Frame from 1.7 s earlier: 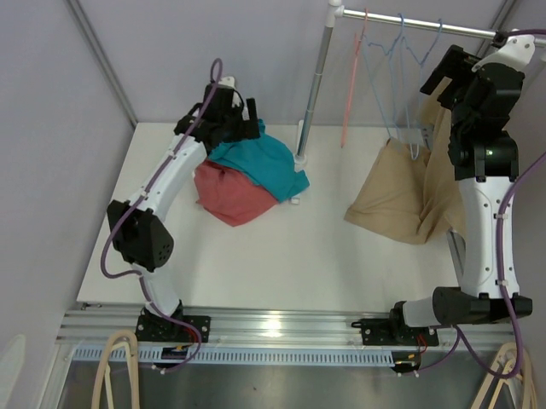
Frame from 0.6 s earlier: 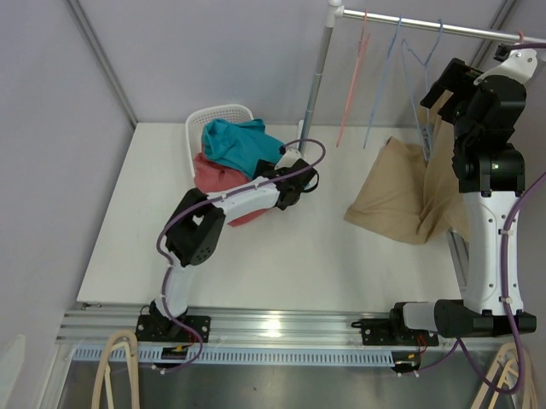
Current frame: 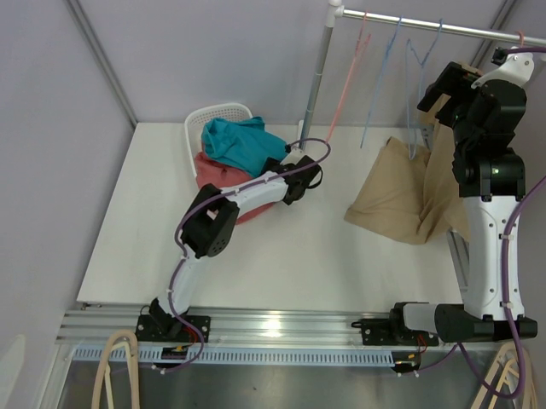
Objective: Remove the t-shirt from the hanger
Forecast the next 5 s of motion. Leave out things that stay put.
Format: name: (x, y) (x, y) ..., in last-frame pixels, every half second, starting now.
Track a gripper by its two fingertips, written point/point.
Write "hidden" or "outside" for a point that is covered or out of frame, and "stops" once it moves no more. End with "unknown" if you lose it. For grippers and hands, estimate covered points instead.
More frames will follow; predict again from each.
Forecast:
tan t-shirt: (423, 179) (423, 179) (423, 179) (423, 179) (427, 173) (430, 170) (432, 169) (432, 169) (425, 172) (419, 174) (418, 175)
pink wire hanger: (503, 98) (503, 98) (503, 98) (503, 98) (503, 98) (503, 98) (503, 98) (503, 98) (498, 102) (491, 102) (479, 92)
teal t-shirt: (250, 152) (246, 150) (248, 138) (239, 129) (230, 134) stops
red t-shirt: (232, 187) (229, 185) (234, 170) (230, 159) stops
robot's left gripper: (255, 182)/(272, 188) (254, 184)/(254, 184) (251, 139)/(251, 139) (206, 112)/(206, 112) (222, 156)/(225, 156) (207, 150)/(235, 150) (207, 106)/(240, 103) (216, 98)/(250, 95) (217, 94)/(253, 92) (217, 98)/(252, 96) (219, 103)/(256, 104)
robot's right gripper: (431, 88)/(469, 102) (429, 90)/(466, 104) (426, 89)/(463, 104) (434, 82)/(472, 97) (468, 77)/(511, 97) (501, 87)/outside (503, 77)/(544, 95) (483, 86)/(519, 98) (497, 88)/(505, 91) (496, 88)/(496, 88) (490, 70)/(490, 70)

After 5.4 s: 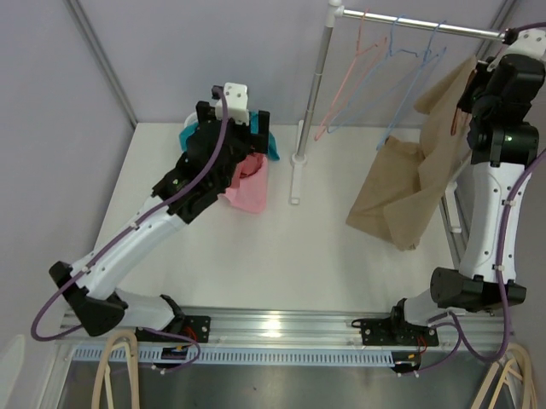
tan t-shirt: (414, 172) (396, 193) (389, 201) (387, 200) (385, 200) (380, 209) (375, 217) (375, 220) (351, 203) (281, 164) (249, 156)
pink wire hanger: (466, 109) (454, 130) (446, 140) (442, 141) (443, 141) (442, 146) (442, 152) (451, 144) (467, 109) (470, 80) (461, 80)
robot's left gripper: (226, 116)/(264, 122) (296, 182)/(326, 207) (339, 211)/(364, 241) (370, 217)/(391, 252) (389, 230)/(389, 230) (375, 290)/(375, 290) (389, 238)/(389, 238) (388, 212)/(388, 212) (363, 148)/(363, 148) (259, 37)/(259, 37) (189, 20)/(189, 20)
robot's right gripper: (475, 89)/(475, 89) (454, 119)/(454, 119) (450, 124)/(450, 124) (447, 124)/(447, 124) (448, 125)/(448, 125) (453, 127)/(453, 127) (439, 124)/(439, 124) (459, 125)/(459, 125) (462, 80)/(462, 80) (479, 44)/(479, 44) (467, 49)/(467, 49)

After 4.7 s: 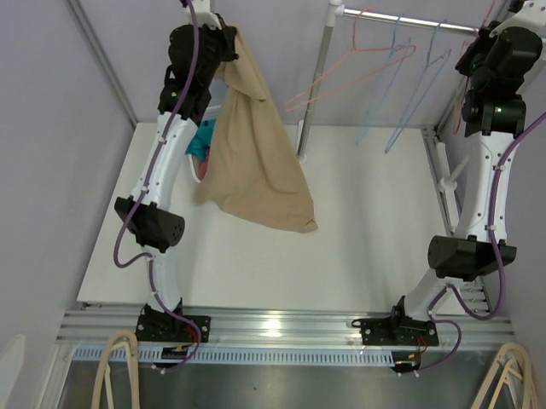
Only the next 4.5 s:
tan t-shirt: (254, 155) (245, 156) (252, 169) stops
pink wire hanger: (468, 77) (456, 83) (445, 98) (454, 101) (451, 97) (450, 96) (451, 98) (452, 97) (455, 87) (454, 87)
robot's left gripper: (233, 28)/(233, 28) (186, 42)/(186, 42) (203, 100)/(203, 100) (221, 136)/(221, 136) (226, 156)/(226, 156) (218, 142)/(224, 141) (203, 127)/(230, 122) (198, 122)/(230, 119) (190, 168)/(222, 170) (185, 204)/(215, 206)
robot's right gripper: (472, 47)/(472, 47) (463, 54)/(463, 54) (451, 75)/(451, 75) (439, 70)/(471, 83) (465, 59)/(502, 77) (459, 66)/(495, 83) (454, 64)/(491, 81) (424, 92)/(459, 102) (384, 146)/(413, 148) (366, 185)/(391, 186)

